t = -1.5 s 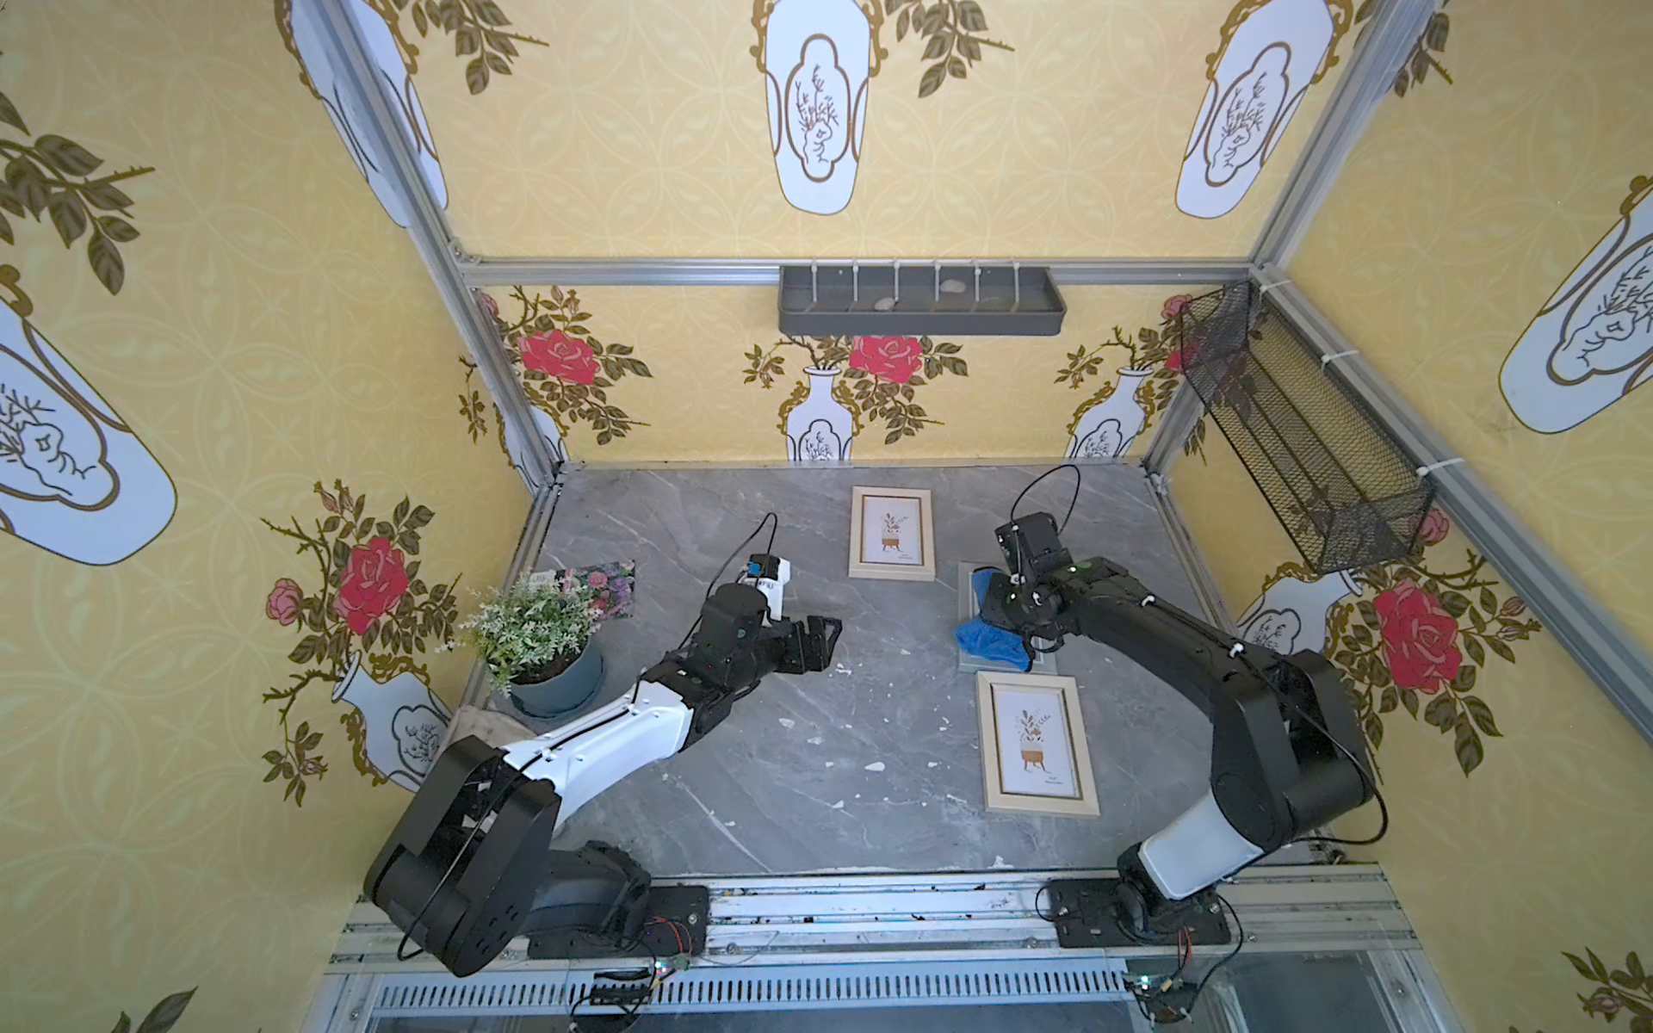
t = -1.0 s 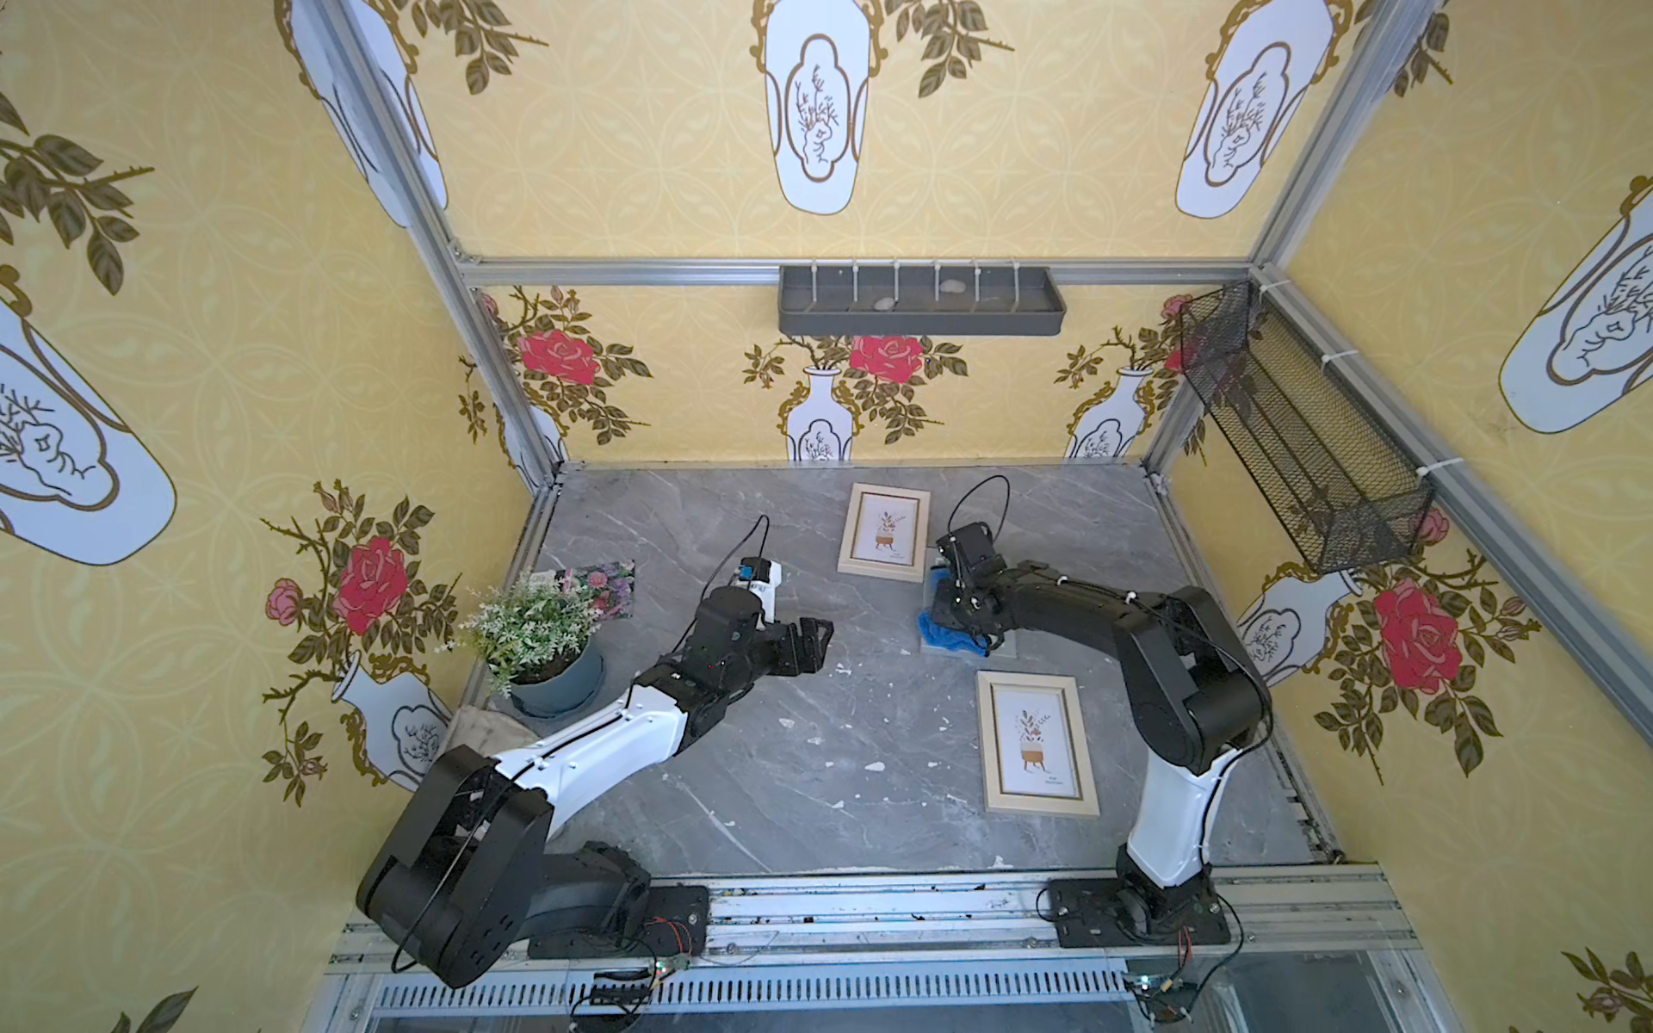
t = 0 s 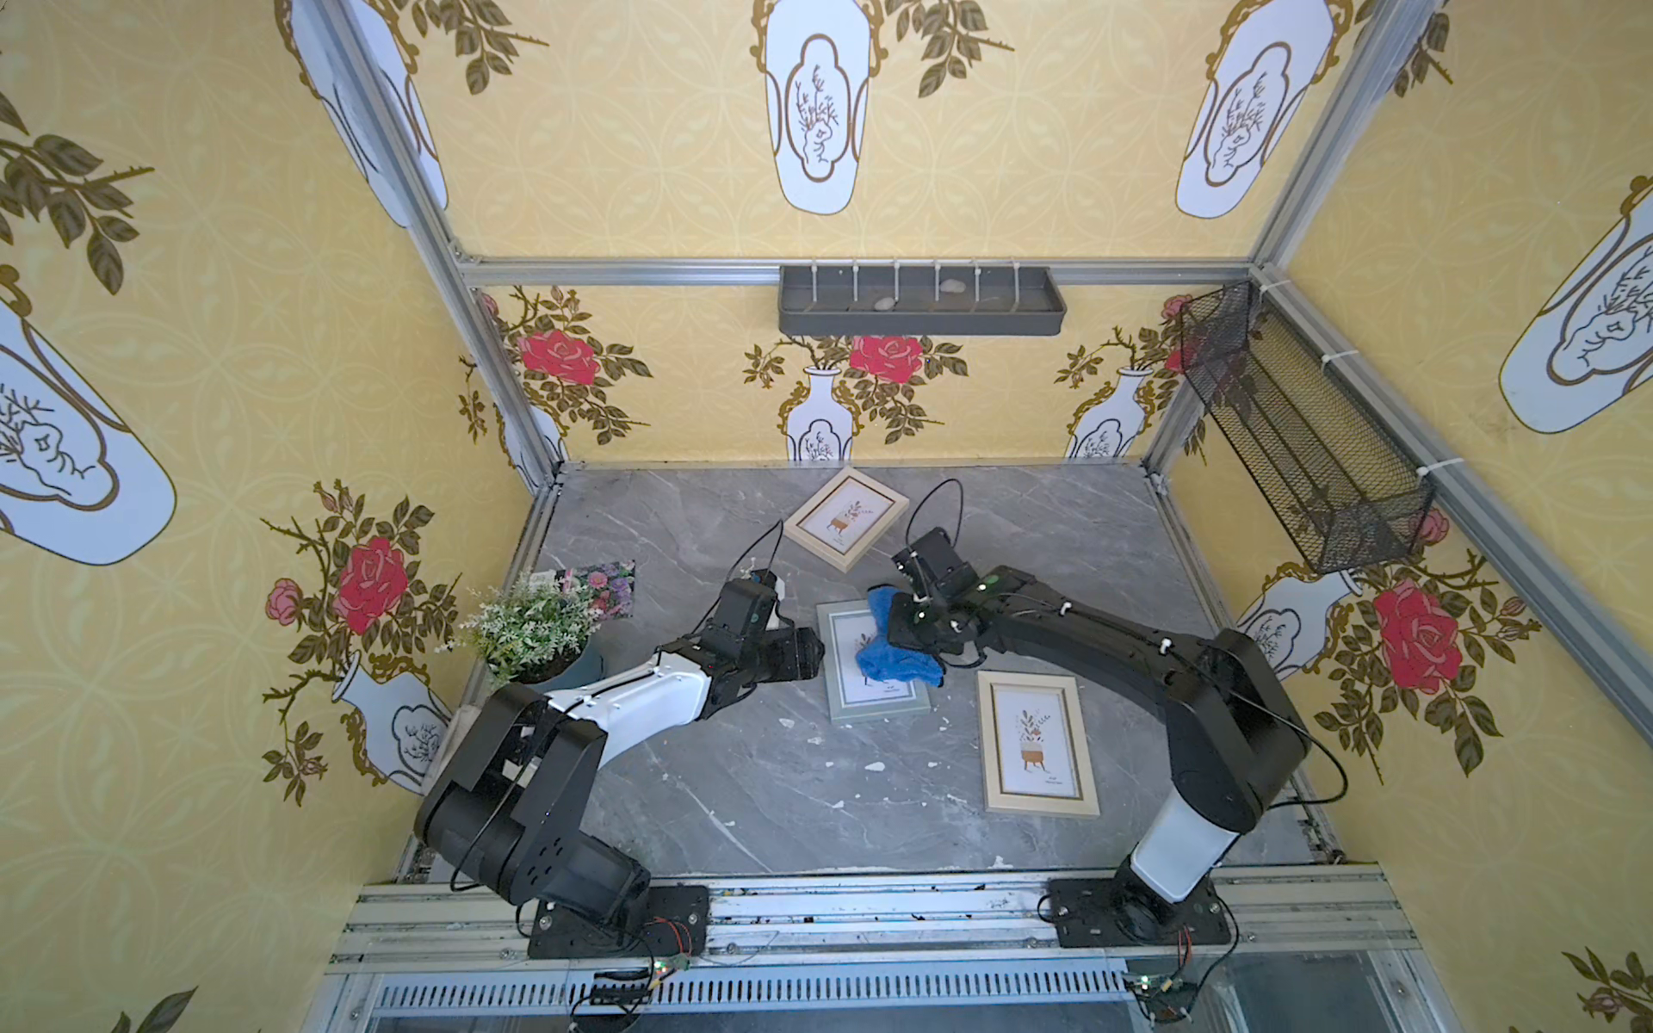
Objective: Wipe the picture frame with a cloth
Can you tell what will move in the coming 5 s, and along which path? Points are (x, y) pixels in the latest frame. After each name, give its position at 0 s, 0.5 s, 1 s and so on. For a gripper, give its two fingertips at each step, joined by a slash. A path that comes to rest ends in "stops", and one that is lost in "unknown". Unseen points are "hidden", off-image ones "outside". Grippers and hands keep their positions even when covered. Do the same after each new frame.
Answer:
blue cloth: (899, 640) (916, 640) (934, 640) (888, 648) (883, 622) (865, 615) (834, 615) (847, 615) stops
robot's left gripper: (781, 652)/(823, 648) (814, 669)/(855, 668) (821, 665)/(842, 663) (805, 662)/(826, 659) (800, 667)/(820, 663) (799, 669)/(816, 664) (802, 668)/(815, 664) (800, 682)/(825, 679) stops
robot's right gripper: (894, 632)/(899, 633) (914, 625)/(918, 625) (923, 638)/(927, 638) (886, 640)/(891, 640) (884, 612)/(888, 612) (867, 606)/(871, 607) (836, 610)/(840, 610) (850, 611)/(854, 611) (848, 610)/(852, 611) (868, 611)/(872, 611) (841, 608)/(845, 609)

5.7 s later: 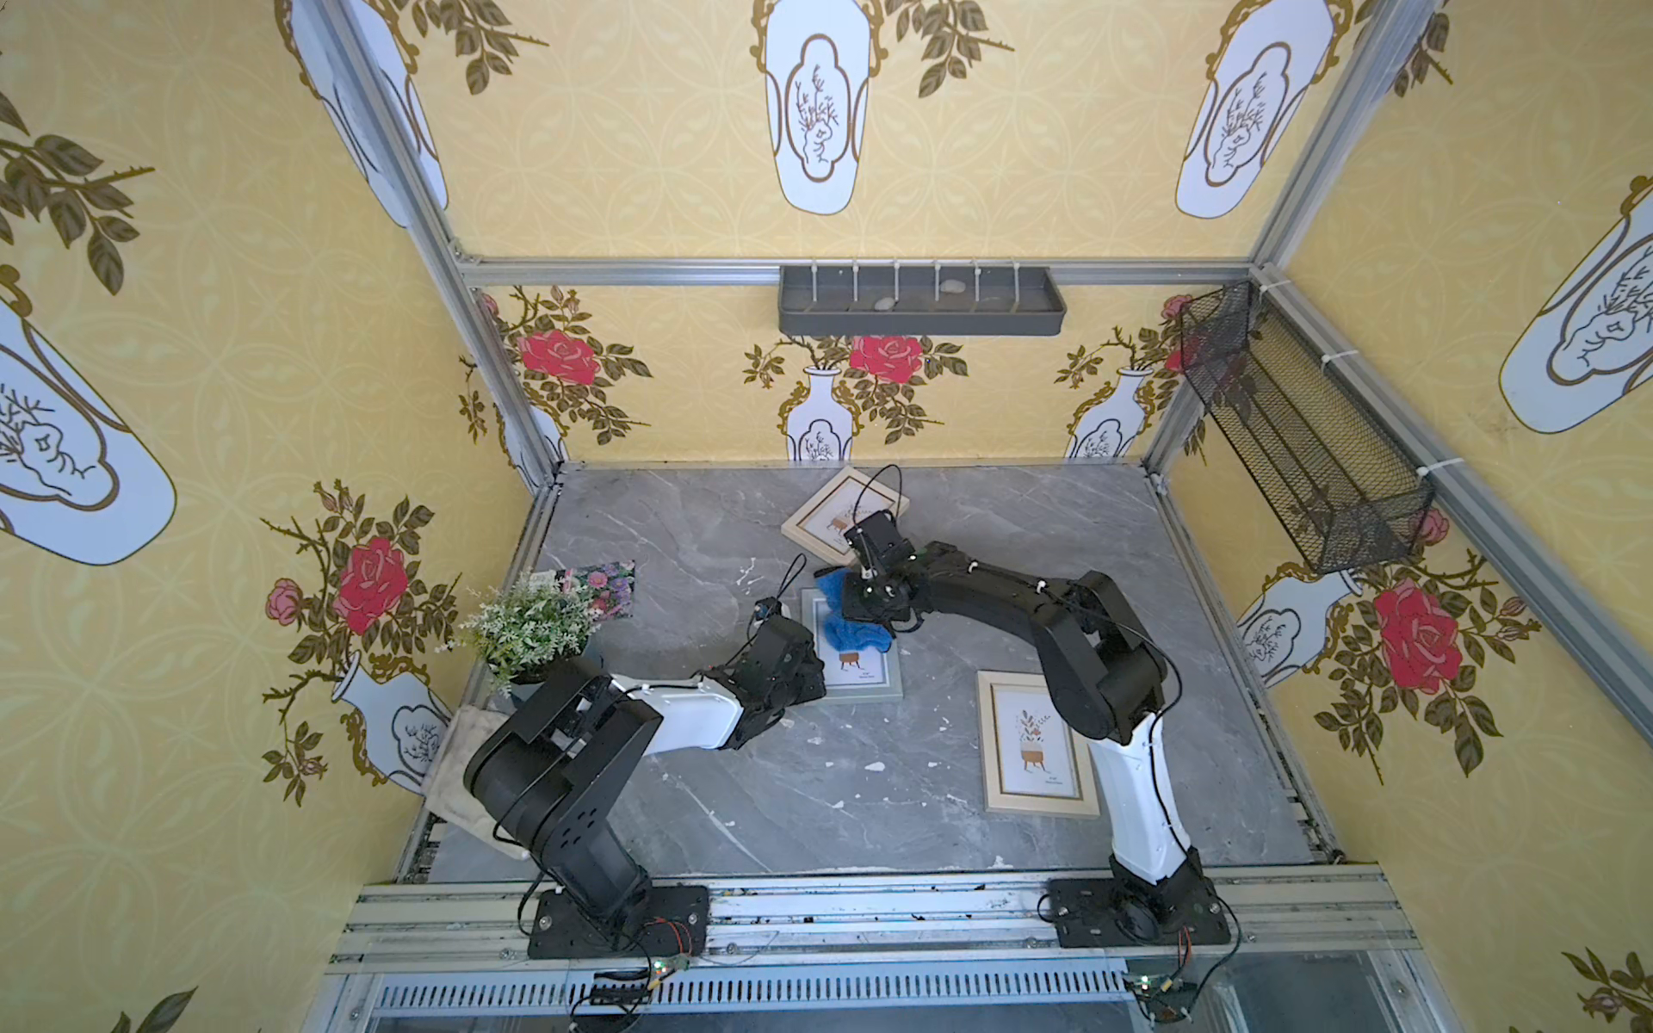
blue cloth: (850, 612) (839, 622) (863, 648) (865, 656) (868, 664) (868, 641) (868, 619) (864, 633) (856, 663) stops
robot's right gripper: (852, 607)/(856, 607) (829, 607)/(833, 607) (865, 641)/(870, 641) (874, 603)/(877, 604) (868, 657)/(872, 657) (865, 630)/(869, 630) (868, 605)/(872, 605) (866, 651)/(870, 651) (860, 646)/(864, 646) (848, 659)/(852, 659) (829, 666)/(833, 666)

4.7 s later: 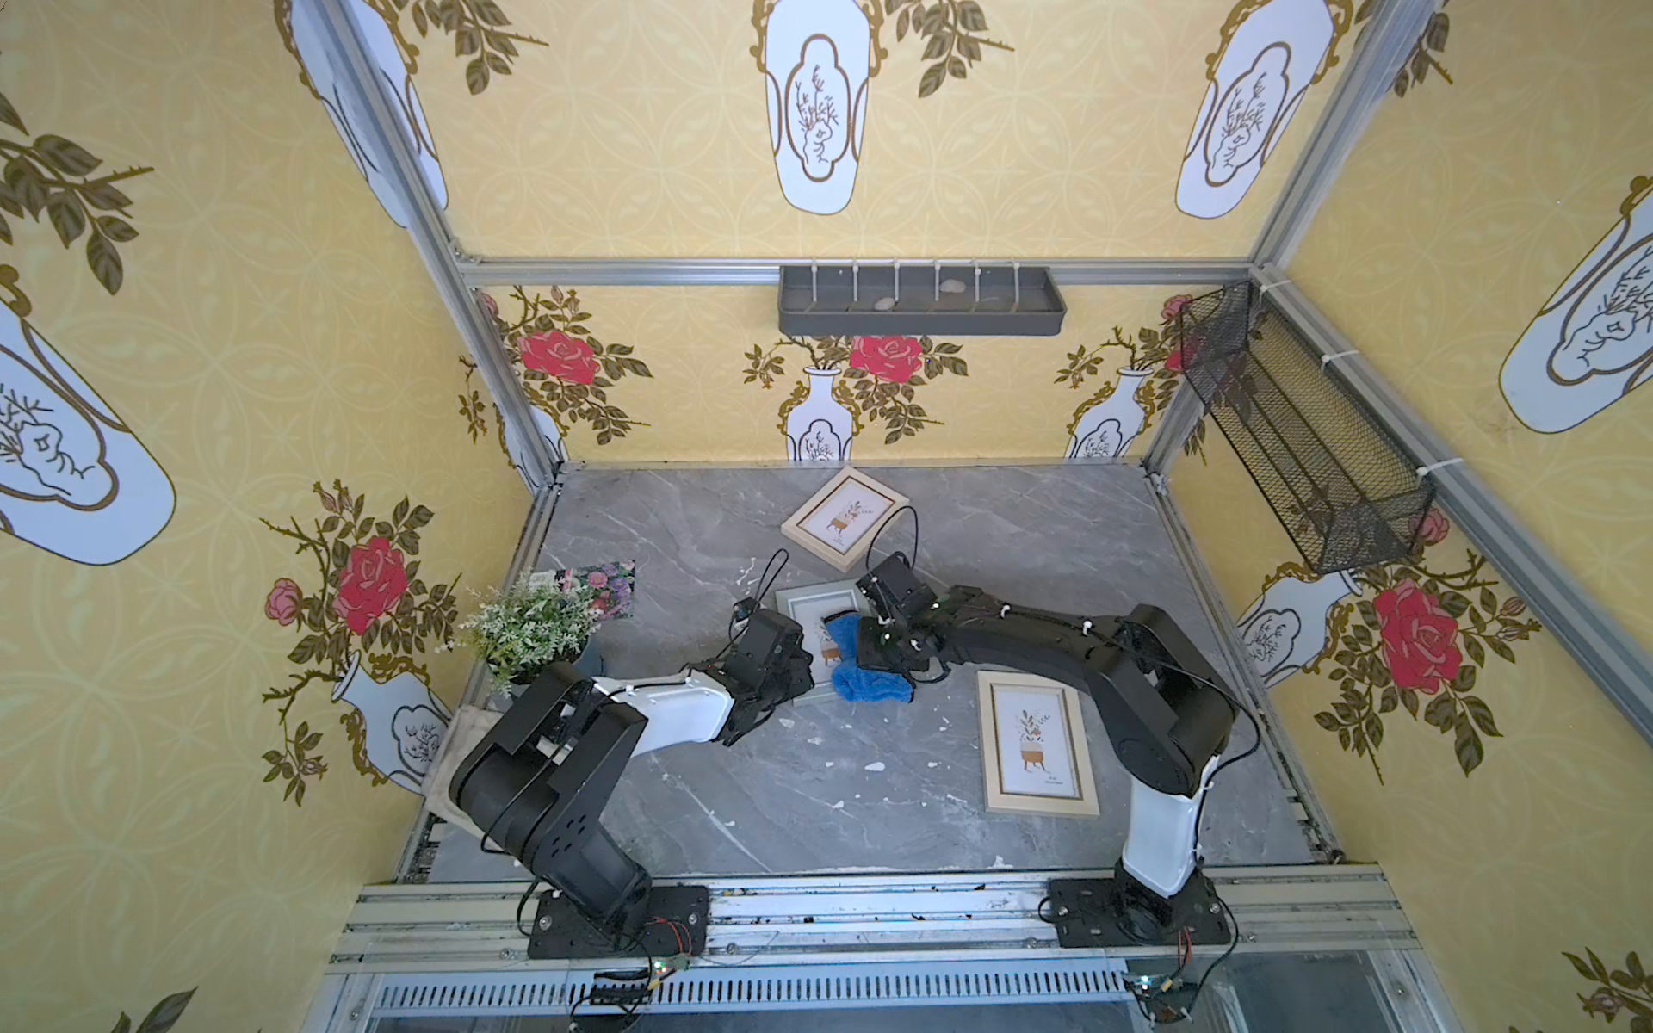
blue cloth: (865, 661) (868, 666) (857, 666) (839, 671) (848, 667) (859, 661) (852, 649) (845, 637) (839, 627) (836, 655) (826, 640)
robot's right gripper: (864, 656)/(868, 657) (865, 659)/(869, 659) (843, 664)/(847, 664) (829, 667)/(833, 667) (847, 662)/(851, 662) (865, 656)/(869, 656) (839, 658)/(843, 658) (844, 621)/(847, 621) (838, 616)/(842, 617) (834, 652)/(838, 652) (825, 643)/(829, 643)

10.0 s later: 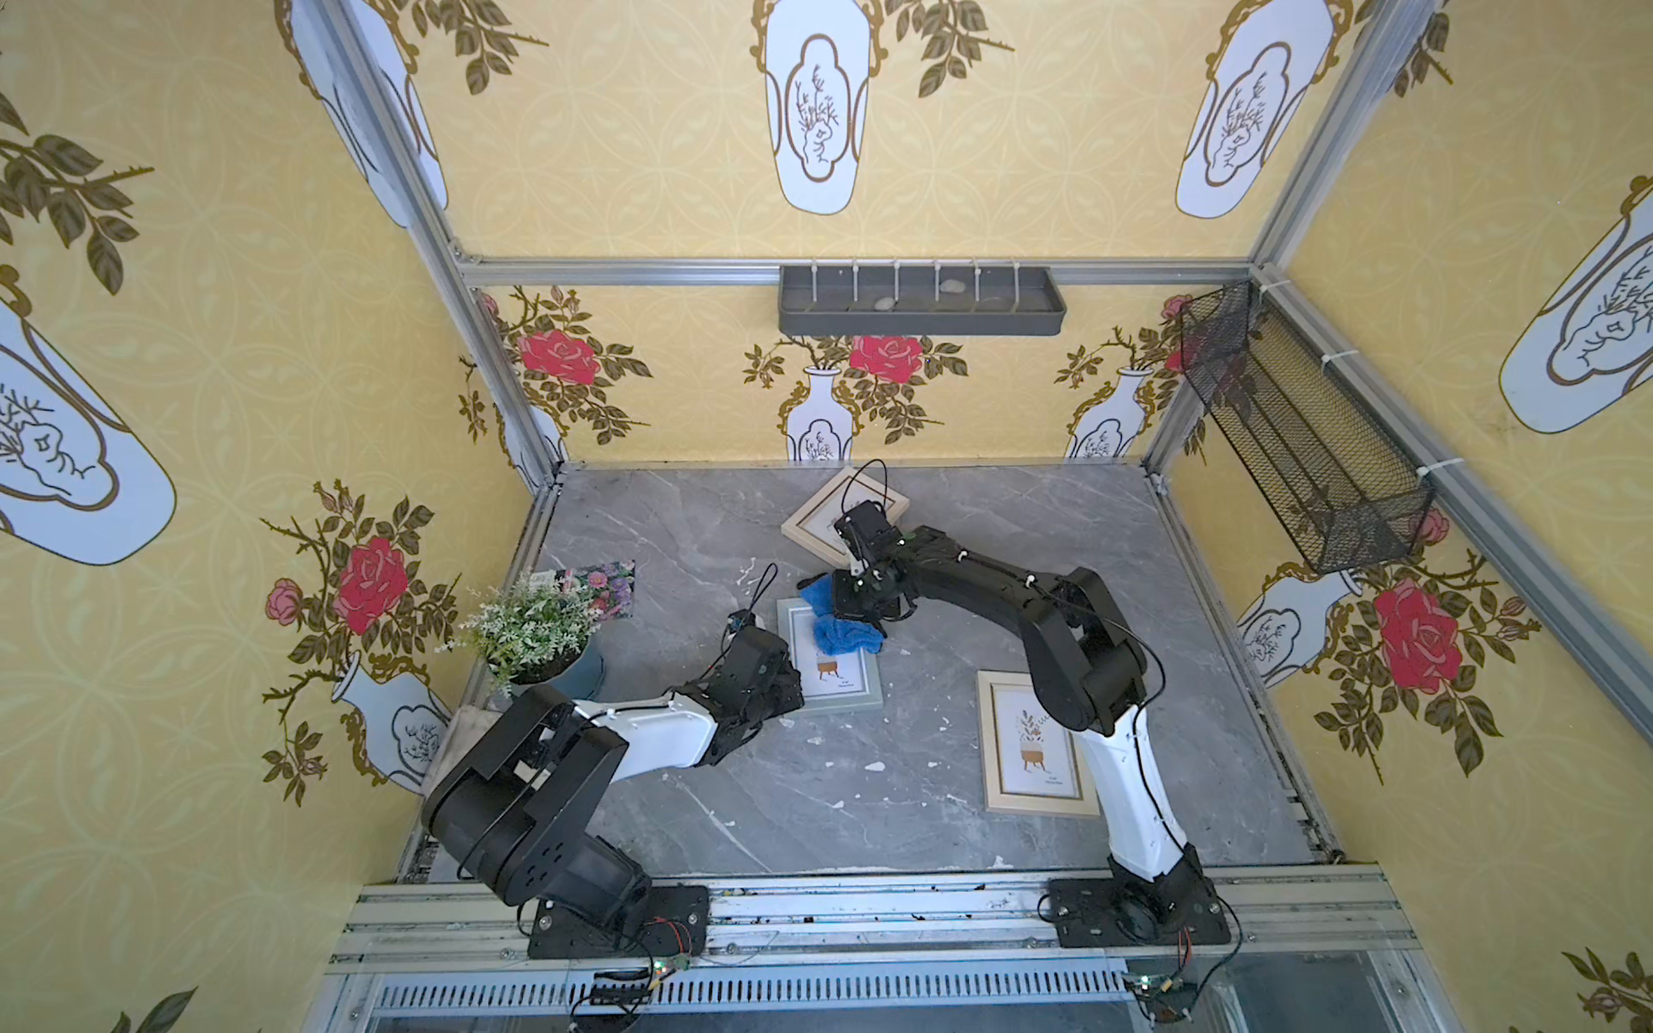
blue cloth: (842, 615) (814, 612) (850, 661) (838, 659) (833, 638) (833, 631) (833, 637) (815, 622) (800, 622) (814, 643) (830, 670)
robot's right gripper: (841, 611)/(844, 611) (812, 604)/(816, 604) (849, 657)/(853, 658) (839, 626)/(842, 626) (830, 635)/(834, 636) (828, 660)/(831, 660) (830, 640)/(833, 640) (814, 616)/(818, 616) (794, 618)/(798, 618) (822, 630)/(826, 631) (837, 664)/(841, 664)

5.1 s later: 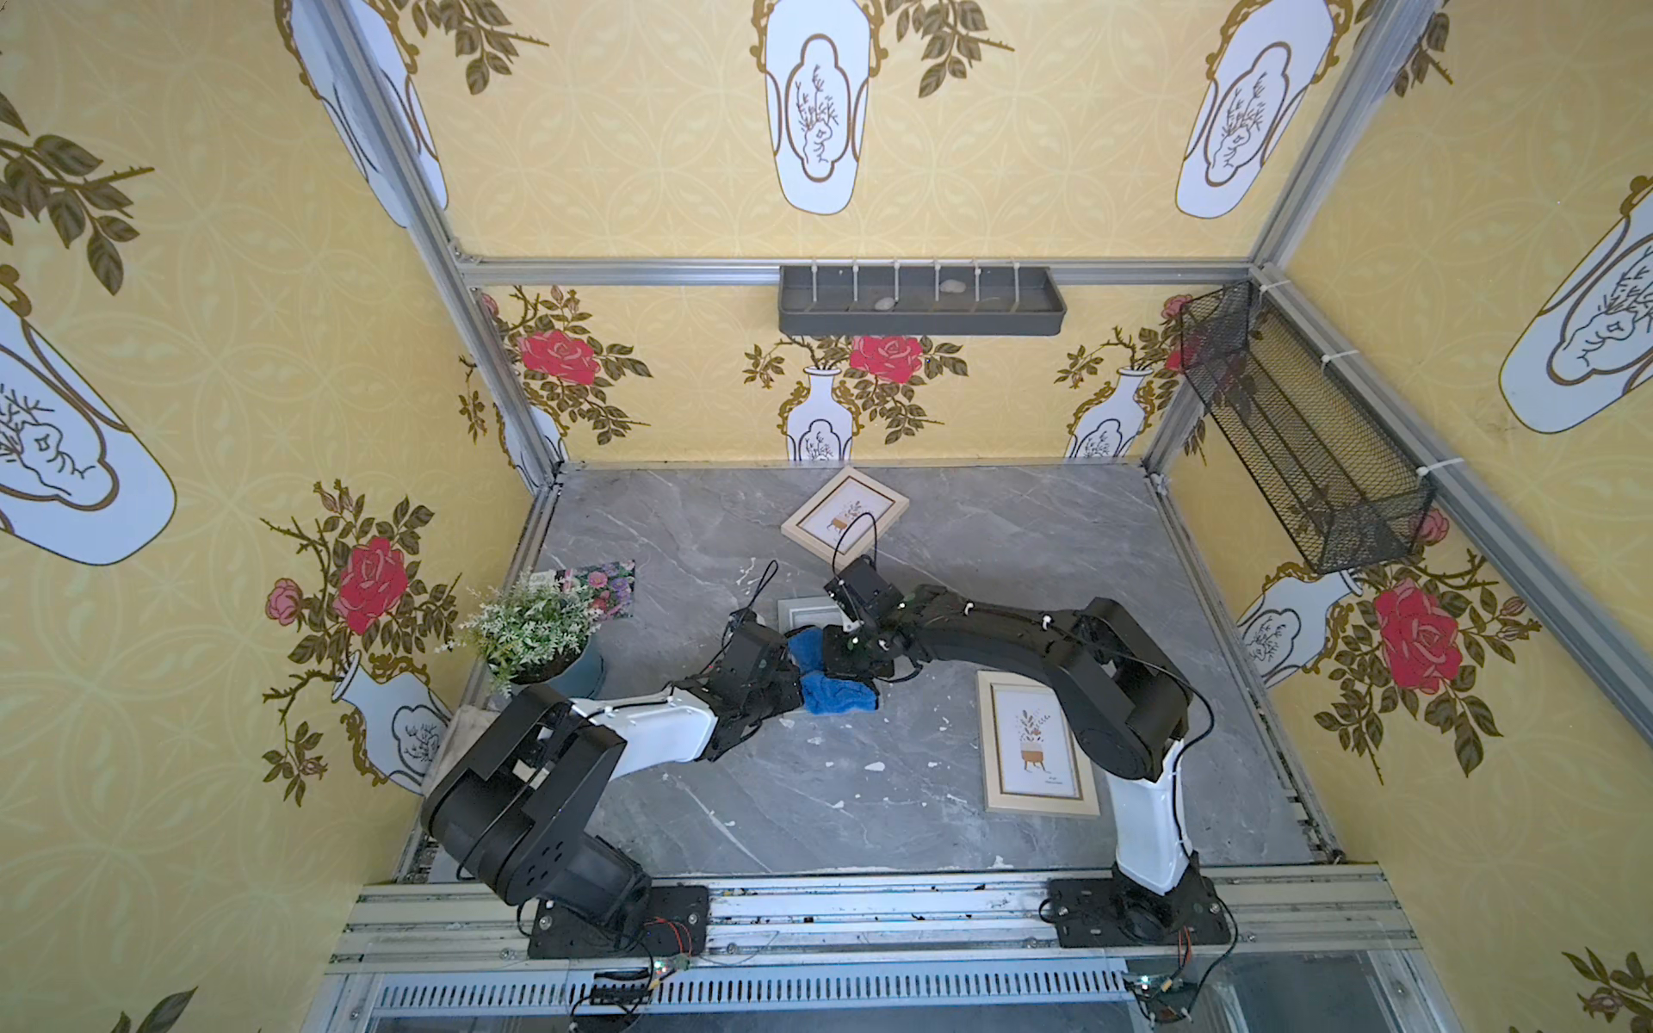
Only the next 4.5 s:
blue cloth: (832, 674) (861, 672) (868, 673) (853, 659) (883, 615) (898, 619) (904, 633) (861, 644) (831, 649) (819, 661)
robot's left gripper: (781, 692)/(794, 687) (782, 693)/(795, 689) (782, 693)/(795, 689) (782, 694)/(795, 689) (781, 694)/(794, 690) (779, 694)/(792, 690) (759, 683)/(794, 674) (768, 653)/(816, 656) (801, 643)/(835, 653) (807, 640)/(834, 646)
robot's right gripper: (826, 670)/(830, 670) (867, 664)/(871, 664) (881, 667)/(885, 668) (858, 666)/(862, 666) (844, 604)/(848, 604) (898, 610)/(902, 611) (902, 623)/(906, 624) (858, 633)/(861, 632) (830, 643)/(833, 641) (816, 660)/(819, 658)

